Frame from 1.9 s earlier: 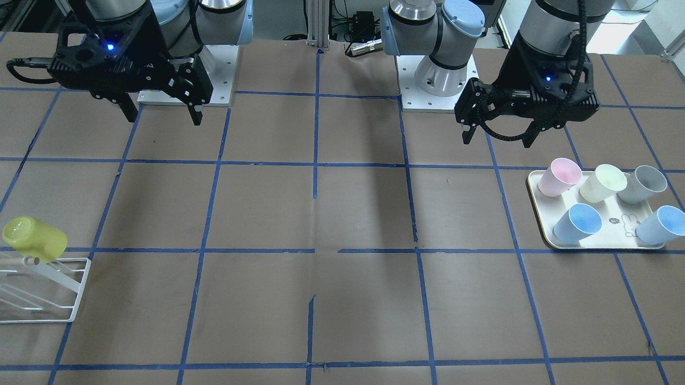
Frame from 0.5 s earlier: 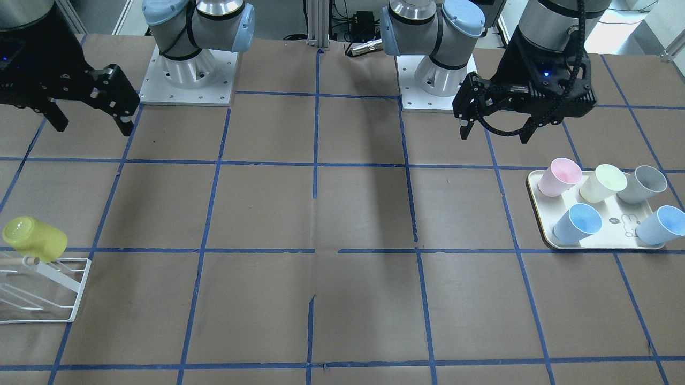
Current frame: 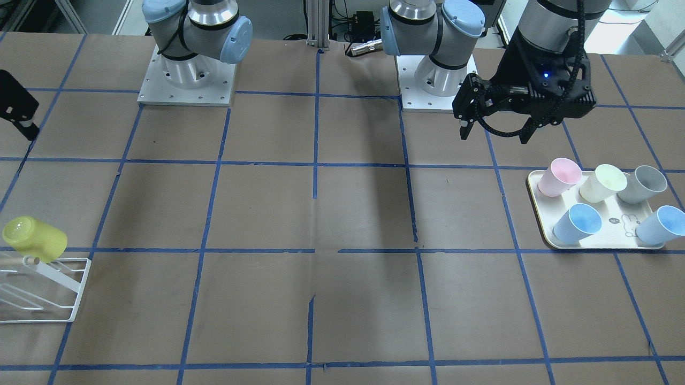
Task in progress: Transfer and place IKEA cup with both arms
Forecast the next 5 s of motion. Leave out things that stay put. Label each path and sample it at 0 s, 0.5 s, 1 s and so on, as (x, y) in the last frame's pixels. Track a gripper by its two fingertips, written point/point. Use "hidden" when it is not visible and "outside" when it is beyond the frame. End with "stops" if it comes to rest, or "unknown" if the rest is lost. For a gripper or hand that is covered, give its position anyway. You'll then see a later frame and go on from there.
yellow plastic cup: (34, 238) (34, 238) (34, 238) (34, 238) (34, 238) (34, 238) (33, 238) (30, 238) (27, 236) (18, 206) (48, 172)
robot's left gripper: (519, 140)/(465, 137) (519, 141)/(465, 137) (519, 141)/(464, 137) (518, 141)/(464, 137) (518, 141)/(464, 137) (518, 141)/(464, 138) (518, 141)/(464, 138) (518, 141)/(464, 137) (518, 142)/(464, 138) (517, 143)/(463, 139) (504, 146)/(451, 138)
robot's right gripper: (35, 137)/outside (17, 176)/outside (33, 211)/outside (42, 219)/outside (52, 223)/(5, 227) (56, 227)/(9, 231) (55, 230)/(12, 233) (51, 231)/(18, 233) (41, 228)/(7, 230) (26, 196)/outside (39, 150)/(0, 152)

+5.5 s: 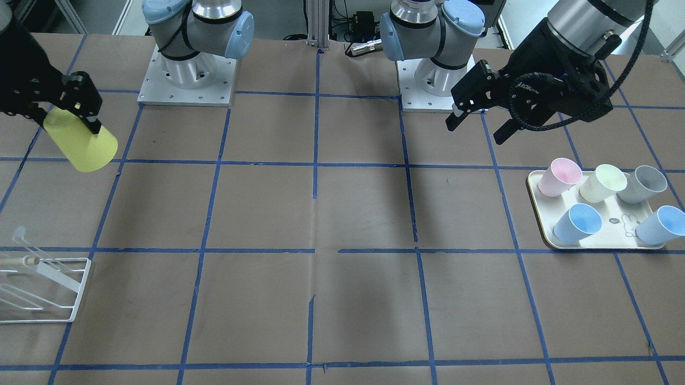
yellow plastic cup: (80, 139) (152, 127) (221, 115) (250, 95) (279, 74) (301, 60) (307, 57) (312, 53) stops
robot's left gripper: (494, 141)/(450, 129) (451, 143)/(427, 122) (423, 147)/(416, 121) (380, 138)/(384, 101) (363, 126)/(375, 86) (332, 107)/(344, 63) (322, 98)/(335, 53) (319, 100)/(332, 54) (310, 94)/(320, 55) (308, 82)/(314, 54) (307, 74)/(312, 52)
robot's right gripper: (96, 130)/(57, 130) (170, 122)/(134, 125) (230, 100)/(201, 109) (278, 66)/(258, 81) (294, 46)/(284, 67) (293, 42)/(285, 64) (296, 39)/(288, 62) (308, 34)/(298, 57) stops

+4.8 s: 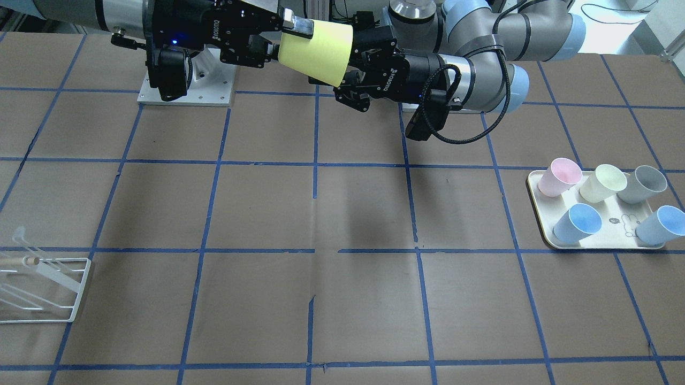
yellow plastic cup: (316, 51) (316, 48) (319, 43) (339, 62) (376, 103) (412, 144) (468, 166) (541, 170) (596, 178) (612, 192) (629, 206)
robot's left gripper: (307, 77)/(314, 50) (308, 64)/(309, 59) (308, 61)/(309, 58) (309, 62)/(309, 60) (325, 96)/(325, 94) (389, 153)/(388, 152) (471, 180)/(470, 180) (542, 178)/(541, 177) (621, 184)/(620, 184) (657, 204)/(655, 204) (652, 220)/(651, 219)
robot's right gripper: (310, 33)/(299, 56) (310, 32)/(300, 55) (307, 23)/(292, 57) (287, 32)/(273, 67) (228, 79)/(205, 98) (182, 120)/(142, 120) (201, 145)/(149, 139) (207, 157)/(150, 153) (210, 150)/(154, 148) (207, 137)/(151, 135) (201, 139)/(144, 137)

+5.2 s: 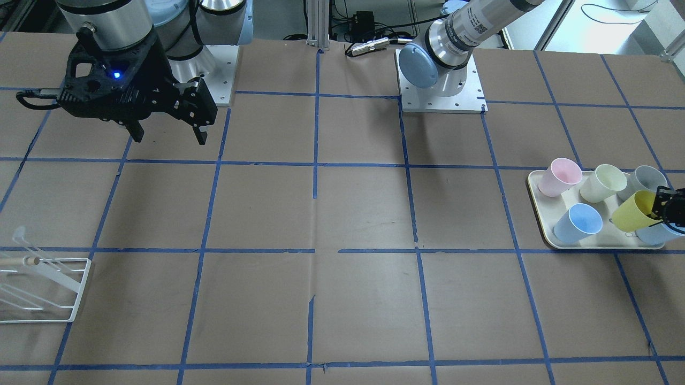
yellow plastic cup: (636, 212) (631, 215) (626, 218) stops
robot's left gripper: (648, 222)/(646, 221) (635, 227)/(634, 226) (630, 228)/(625, 225) (634, 232)/(615, 219) (643, 228)/(621, 214) (659, 220)/(631, 204) (643, 219)/(605, 203) (573, 202)/(523, 191) (516, 165)/(464, 159) (512, 151)/(460, 150) (513, 142)/(461, 140)

